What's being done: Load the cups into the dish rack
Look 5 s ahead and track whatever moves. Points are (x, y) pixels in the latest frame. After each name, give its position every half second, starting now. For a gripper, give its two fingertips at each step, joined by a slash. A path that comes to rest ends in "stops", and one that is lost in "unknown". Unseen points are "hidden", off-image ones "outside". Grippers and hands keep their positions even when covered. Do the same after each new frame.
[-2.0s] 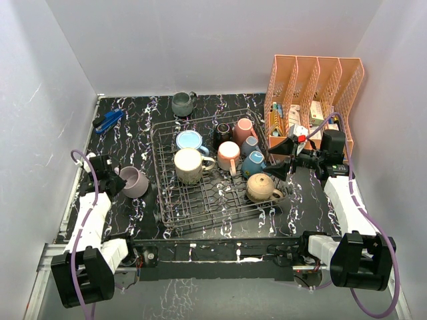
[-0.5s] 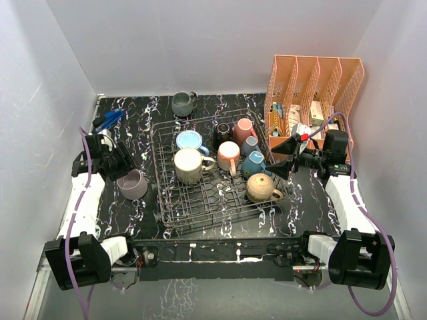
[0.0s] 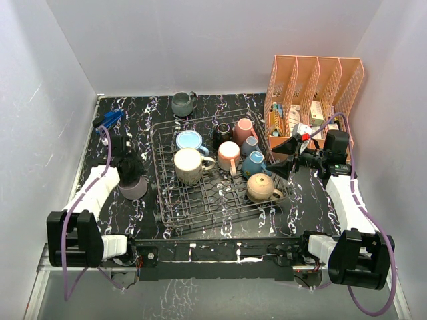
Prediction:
lilac mug: (132, 183) (125, 180) (126, 168) (148, 149) (178, 142) (207, 152) (237, 162) (251, 168) stops
robot's left gripper: (135, 178)/(143, 173) (137, 177)/(138, 177) (130, 163)/(132, 162) (156, 145)/(157, 145) (199, 150)/(200, 150) (237, 167)/(238, 168) (250, 171)/(251, 172) (256, 173)/(256, 174) (257, 174)/(257, 175) (253, 173)/(255, 176) (231, 173)/(238, 183)
robot's right gripper: (265, 166)/(272, 149) (266, 166)/(273, 149) (266, 172)/(271, 154) (271, 166)/(276, 145) (272, 151)/(275, 130) (265, 146)/(264, 129) (252, 150)/(250, 140) (247, 152)/(245, 144) (244, 152)/(244, 150) stops

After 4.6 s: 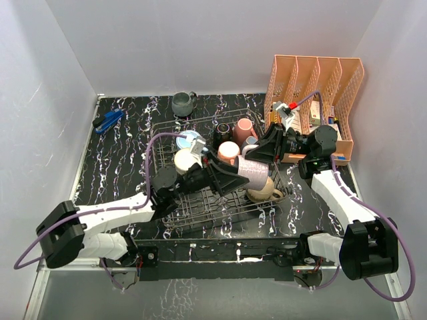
lilac mug: (252, 171) (252, 167) (245, 167) (226, 171) (210, 179) (203, 191) (197, 200) (194, 199) (190, 199) (186, 198) (186, 198)
robot's left gripper: (246, 172)/(249, 178) (217, 169)/(230, 183) (175, 136)/(197, 143) (138, 135)/(156, 129) (117, 162)/(139, 155) (115, 162)/(138, 155) (113, 161)/(136, 154) (108, 161)/(132, 153) stops
robot's right gripper: (245, 154)/(244, 152) (245, 156)/(244, 153) (238, 147)/(238, 144) (219, 157)/(219, 153) (187, 185)/(185, 181) (186, 196)/(184, 191) (183, 204)/(181, 200) (179, 203)/(177, 198) (175, 208)/(172, 199) (170, 211)/(165, 195) (173, 202)/(170, 194)

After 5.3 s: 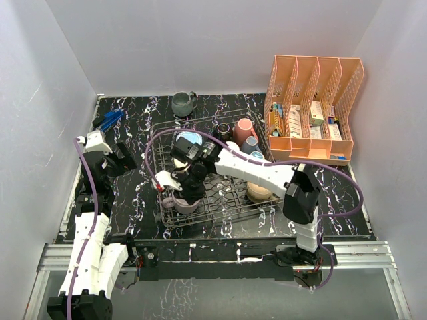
robot's right gripper: (189, 205)/(188, 202) (188, 206)/(187, 203) (183, 202)/(182, 199) (194, 185)/(192, 179) (184, 190)/(180, 177) (171, 201)/(165, 182) (166, 210)/(161, 195) (168, 204)/(166, 197) (169, 200)/(167, 195) (170, 193)/(170, 188) (167, 187)/(168, 182)

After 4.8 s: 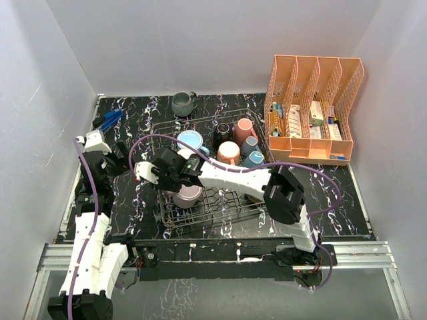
lilac mug: (186, 193) (184, 192) (183, 191) (183, 191) (180, 193) (177, 192) (172, 187) (170, 185) stops
pink mug: (244, 131) (244, 131) (244, 131) (244, 131) (244, 131) (244, 131) (249, 135) stops
round tan mug: (261, 188) (261, 188) (261, 188) (261, 188) (261, 188) (261, 188) (256, 194) stops
robot's left gripper: (108, 160)/(131, 152) (105, 160)/(129, 152) (105, 160)/(129, 152) (106, 160)/(130, 152) (107, 160)/(130, 152) (107, 160)/(131, 152) (107, 160)/(131, 152) (110, 159)/(133, 152) (137, 148)/(155, 141) (145, 113)/(160, 103) (165, 98)/(182, 93)
robot's right gripper: (168, 188)/(168, 184) (161, 190)/(165, 173) (186, 172)/(187, 164) (200, 177)/(200, 174) (198, 188)/(197, 185) (196, 201)/(195, 198) (188, 201)/(188, 197) (193, 199)/(191, 191) (230, 169)/(229, 155) (253, 162)/(255, 149) (257, 161)/(261, 148)

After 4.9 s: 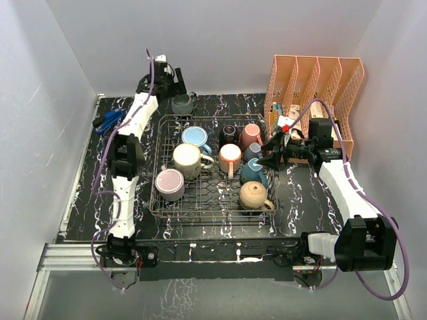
grey-green mug: (183, 104) (183, 105) (184, 106) (184, 106) (180, 105) (173, 104) (169, 112) (191, 146) (216, 162) (227, 155) (238, 144)
robot's left gripper: (164, 95)/(182, 90) (166, 105)/(176, 103) (169, 105)/(175, 103) (171, 108)/(173, 107) (169, 102)/(170, 101) (159, 82)/(160, 82) (159, 109)/(160, 109) (181, 138)/(182, 138) (209, 152)/(210, 153) (217, 144)/(219, 145) (227, 129)/(229, 131)
robot's right gripper: (256, 161)/(260, 148) (257, 160)/(261, 147) (257, 160)/(261, 147) (257, 161)/(261, 148) (256, 161)/(260, 148) (255, 163)/(259, 150) (257, 159)/(260, 145) (256, 159)/(254, 151) (254, 166)/(253, 164) (252, 165)/(249, 172) (245, 155)/(242, 167)

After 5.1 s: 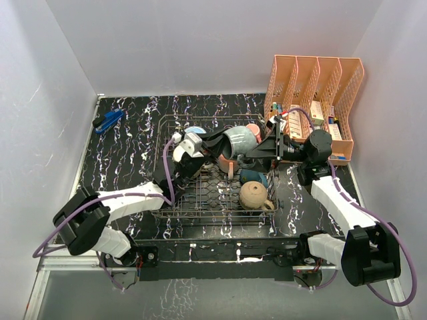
grey-green mug: (240, 142) (243, 139) (242, 138) (240, 143) (233, 148) (216, 161) (203, 176) (199, 193) (195, 196) (191, 200) (191, 200)
robot's left gripper: (229, 129)/(230, 130) (233, 126)/(235, 128) (231, 126)/(233, 128) (216, 138)/(229, 151) (194, 142)/(214, 157) (149, 135)/(172, 134) (129, 157)/(153, 154) (123, 161)/(148, 157) (123, 162)/(148, 158) (128, 163)/(152, 158) (136, 164)/(157, 160)
robot's right gripper: (245, 154)/(242, 165) (244, 151)/(241, 160) (243, 157)/(242, 159) (242, 160)/(242, 162) (240, 161)/(240, 162) (223, 165)/(223, 162) (213, 182)/(212, 178) (211, 190)/(208, 186) (205, 191)/(203, 188) (202, 194)/(197, 190) (205, 194)/(192, 181)

